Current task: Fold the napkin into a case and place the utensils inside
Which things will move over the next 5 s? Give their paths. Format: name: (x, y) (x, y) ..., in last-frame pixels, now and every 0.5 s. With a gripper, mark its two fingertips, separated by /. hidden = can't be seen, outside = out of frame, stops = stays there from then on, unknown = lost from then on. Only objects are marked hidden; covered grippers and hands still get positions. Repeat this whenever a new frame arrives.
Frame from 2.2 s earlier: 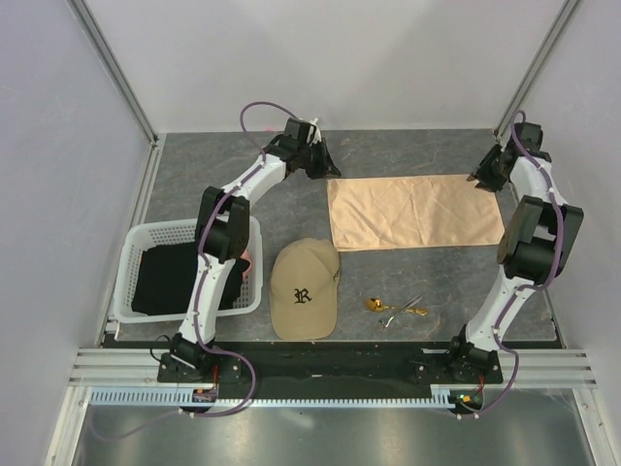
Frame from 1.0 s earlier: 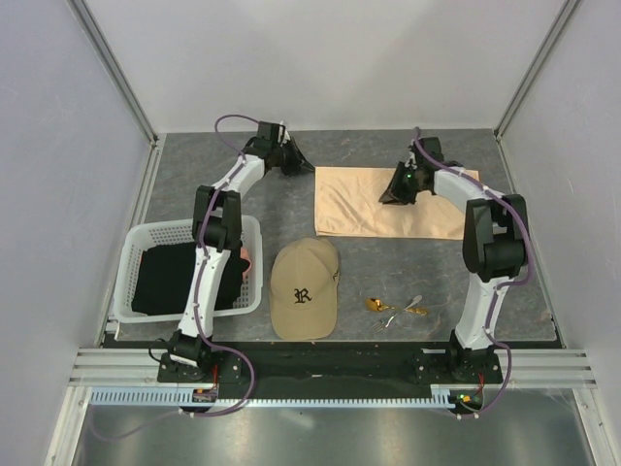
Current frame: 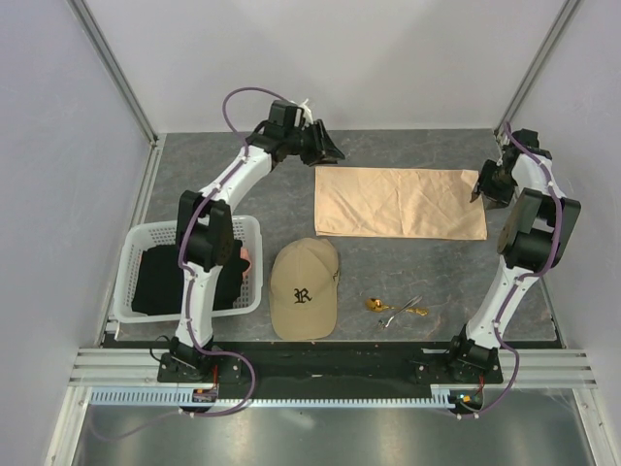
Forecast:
peach cloth napkin: (400, 203) (400, 203) (400, 203) (400, 203) (401, 203) (410, 203) (418, 204) (409, 204) (400, 206) (394, 208) (392, 208)
robot's left gripper: (336, 161)/(343, 157) (350, 182)/(356, 179) (344, 184)/(351, 182) (339, 180)/(345, 178) (341, 176)/(347, 174) (350, 183)/(354, 182) (350, 196)/(353, 195) (355, 211)/(358, 210) (351, 215)/(354, 214) (349, 216)/(351, 215) (347, 187)/(348, 187)
robot's right gripper: (473, 201)/(488, 207) (475, 213)/(489, 219) (475, 219)/(487, 224) (477, 219)/(479, 220) (481, 218)/(481, 218) (509, 185)/(509, 185) (468, 177)/(468, 177) (437, 182)/(437, 182) (395, 192)/(395, 192) (375, 200)/(375, 200) (373, 201)/(373, 201)

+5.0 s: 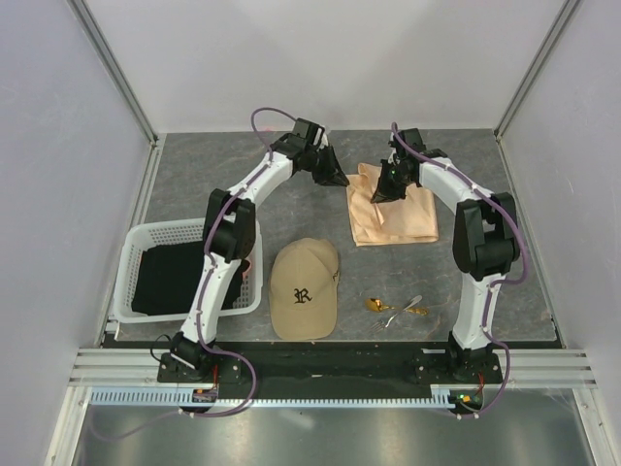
peach cloth napkin: (392, 208) (390, 209) (389, 211) (388, 212) (386, 214) (384, 217) (384, 217) (384, 217) (383, 214) (380, 204) (378, 194)
robot's left gripper: (348, 185)/(349, 184) (349, 199)/(350, 198) (349, 200)/(349, 200) (349, 200)/(349, 200) (345, 205)/(347, 203) (327, 190)/(332, 187) (356, 198)/(359, 196) (348, 208)/(353, 205) (332, 187)/(340, 184) (324, 187)/(335, 184) (325, 184)/(335, 181)
robot's right gripper: (373, 201)/(373, 201) (366, 208)/(366, 208) (364, 212)/(364, 212) (363, 212)/(363, 212) (359, 220)/(359, 220) (351, 228)/(362, 233) (378, 213)/(389, 220) (413, 229)/(426, 239) (414, 244)/(427, 258) (424, 196)/(431, 202) (414, 186)/(433, 202)

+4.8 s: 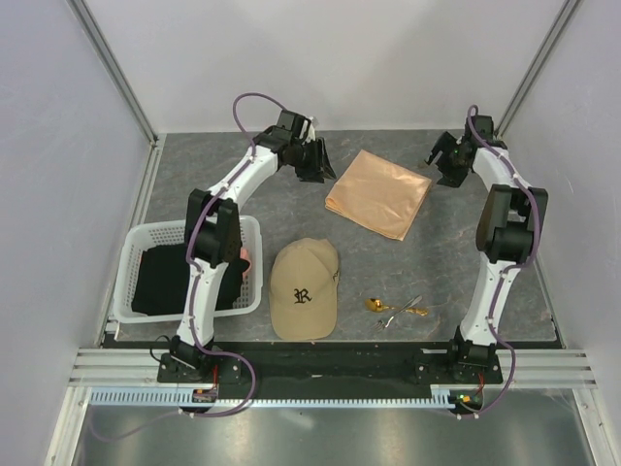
robot's left gripper: (324, 180)/(335, 177) (327, 191)/(336, 187) (329, 192)/(337, 188) (328, 194)/(335, 191) (326, 194)/(337, 190) (329, 193)/(341, 188) (330, 193)/(343, 188) (333, 191)/(346, 187) (329, 198)/(344, 193) (327, 196)/(339, 192) (329, 198)/(338, 195)
robot's right gripper: (421, 167)/(438, 182) (391, 224)/(406, 236) (388, 237)/(397, 246) (390, 230)/(395, 238) (392, 233)/(394, 235) (394, 230)/(399, 237) (395, 231)/(397, 236) (396, 235)/(396, 235) stops

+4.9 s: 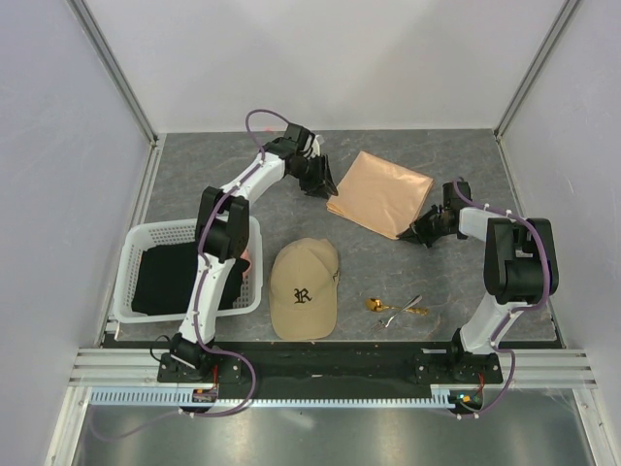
robot's left gripper: (329, 197)/(337, 194) (327, 204)/(338, 200) (323, 207)/(334, 203) (329, 204)/(329, 204) (337, 192)/(337, 192) (335, 200)/(335, 200) (332, 205)/(332, 205) (324, 199)/(333, 196) (338, 198)/(339, 198) (331, 213)/(332, 213) (331, 214)/(331, 214)
robot's right gripper: (400, 237)/(400, 237) (400, 237)/(400, 237) (399, 237)/(399, 237) (399, 237)/(399, 237) (415, 208)/(415, 208) (407, 231)/(407, 231) (406, 235)/(406, 235) (408, 220)/(420, 232) (396, 223)/(397, 223) (407, 193)/(410, 197) (414, 182)/(414, 182)

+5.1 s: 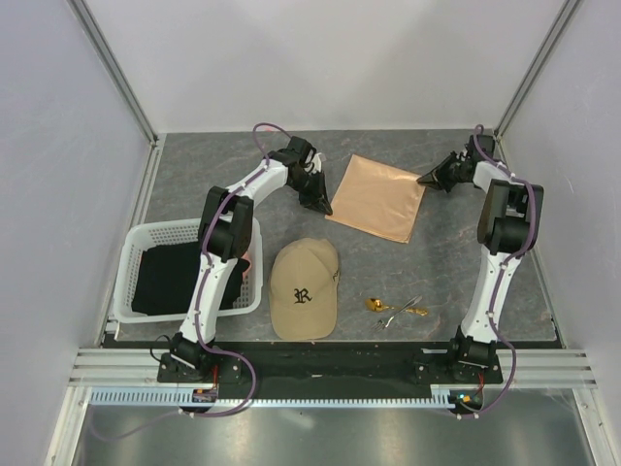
peach cloth napkin: (376, 199) (376, 199) (377, 206) (378, 214) stops
robot's left gripper: (331, 214)/(331, 214) (331, 214)/(332, 214) (336, 232)/(336, 232) (341, 242)/(345, 241) (341, 226)/(344, 225) (337, 221)/(340, 220) (336, 219)/(340, 217) (336, 218)/(340, 217) (336, 217)/(340, 216) (341, 218)/(343, 217) (340, 227)/(341, 227)
robot's right gripper: (420, 181)/(420, 182) (429, 173)/(430, 175) (433, 193)/(441, 203) (425, 231)/(433, 238) (422, 237)/(427, 241) (424, 234)/(427, 236) (424, 234)/(427, 237) (422, 236)/(425, 238) (419, 237)/(419, 237) (383, 206)/(383, 206) (358, 197)/(358, 197)

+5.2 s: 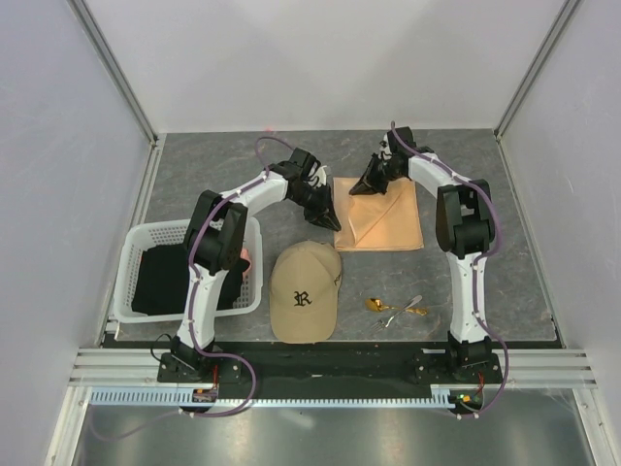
robot's left gripper: (339, 229)/(340, 229) (344, 238)/(344, 238) (340, 235)/(340, 235) (338, 230)/(338, 230) (339, 228)/(339, 228) (353, 225)/(353, 225) (348, 238)/(348, 238) (346, 234)/(347, 234) (341, 210)/(344, 209) (341, 199)/(343, 198) (327, 190)/(330, 188)
robot's right gripper: (352, 193)/(352, 193) (347, 190)/(347, 190) (343, 181)/(343, 181) (341, 178)/(341, 178) (338, 178)/(344, 186) (376, 165)/(378, 168) (393, 180)/(393, 181) (395, 176)/(396, 179) (395, 183)/(401, 189) (407, 235)/(408, 235) (438, 221)/(439, 221)

